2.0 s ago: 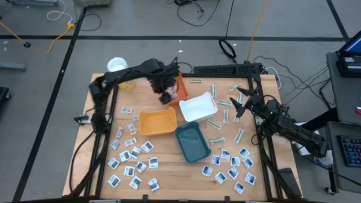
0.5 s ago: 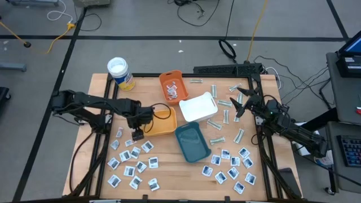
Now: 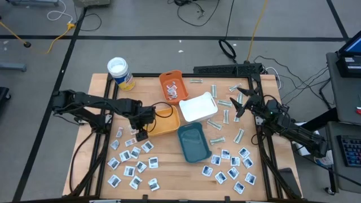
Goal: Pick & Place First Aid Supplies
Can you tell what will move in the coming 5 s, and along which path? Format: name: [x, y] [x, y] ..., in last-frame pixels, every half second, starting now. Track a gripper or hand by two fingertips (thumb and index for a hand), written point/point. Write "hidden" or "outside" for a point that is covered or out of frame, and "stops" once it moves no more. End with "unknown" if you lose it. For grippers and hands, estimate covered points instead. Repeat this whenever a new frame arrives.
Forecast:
robot's left gripper: [141, 129]/[144, 137] [145, 129]/[148, 137] [136, 122]/[139, 131] [138, 114]/[141, 123] [138, 113]/[143, 121] [138, 115]/[144, 122] [139, 119]/[141, 122] [137, 118]/[137, 118] [132, 115]/[132, 115] [154, 114]/[154, 114] [163, 101]/[163, 101]

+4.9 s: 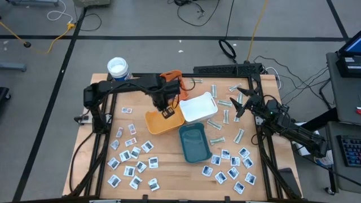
small white and red packet: [127, 111] [127, 111] [127, 111] [127, 111] [127, 111] [127, 111] [127, 111] [127, 111] [128, 109] [133, 100] [147, 90]
robot's left gripper: [162, 108]/[162, 108] [170, 87]/[170, 87] [174, 87]/[175, 89] [170, 83]/[176, 90] [151, 91]/[157, 96] [131, 106]/[140, 108] [123, 112]/[132, 113] [127, 110]/[134, 111] [131, 112]/[131, 112] [136, 99]/[136, 99] [147, 91]/[147, 91]

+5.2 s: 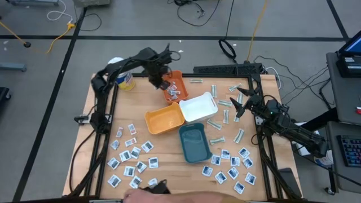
small white and red packet: [156, 87] [170, 90] [175, 90] stops
human hand: [124, 201]/[126, 193] [142, 200]/[144, 191] [143, 201]/[144, 193] [128, 202]/[129, 196] outside outside outside outside outside outside outside
robot's left gripper: [157, 89]/[157, 89] [170, 88]/[170, 88] [171, 86]/[176, 91] [158, 83]/[165, 87] [139, 100]/[148, 103] [125, 118]/[134, 120] [121, 127]/[128, 132] [117, 130]/[124, 135] [117, 133]/[125, 137] [120, 135]/[128, 140] [125, 138]/[127, 140]

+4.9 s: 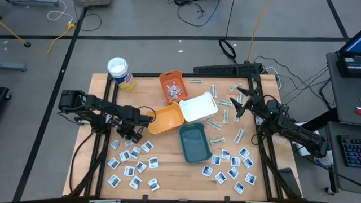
robot's left gripper: [124, 137]/[127, 140] [127, 140]/[127, 140] [128, 127]/[128, 127] [134, 112]/[134, 112] [159, 91]/[159, 91] [172, 89]/[172, 89] [172, 90]/[174, 92] [166, 86]/[172, 92] [159, 87]/[167, 91] [142, 109]/[150, 113] [126, 127]/[133, 132]

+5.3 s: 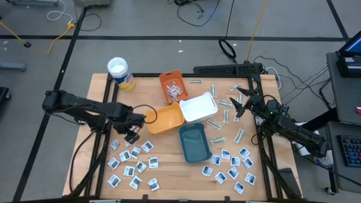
small white and red packet: [130, 142] hidden hidden hidden hidden hidden hidden [170, 89] stops
robot's left gripper: [122, 133]/[129, 139] [126, 139]/[131, 146] [128, 141]/[131, 144] [129, 142]/[129, 142] [130, 134]/[130, 134] [133, 121]/[133, 121] [156, 98]/[156, 98] [167, 86]/[167, 86] [168, 90]/[168, 90] [170, 88]/[174, 91] [164, 85]/[173, 87]

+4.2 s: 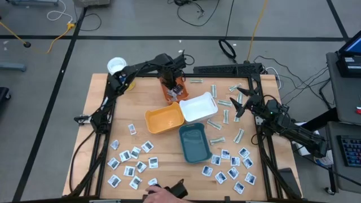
human hand: [144, 200]/[146, 189] [139, 201]/[139, 194] [134, 202]/[132, 198] outside outside outside outside outside outside outside outside
robot's left gripper: [170, 90]/[170, 90] [167, 87]/[174, 90] [163, 83]/[171, 84] [148, 92]/[157, 92] [131, 110]/[140, 108] [124, 122]/[133, 120] [128, 130]/[136, 128] [126, 133]/[134, 132] [127, 134]/[129, 134] [127, 130]/[127, 130] [130, 117]/[130, 117]

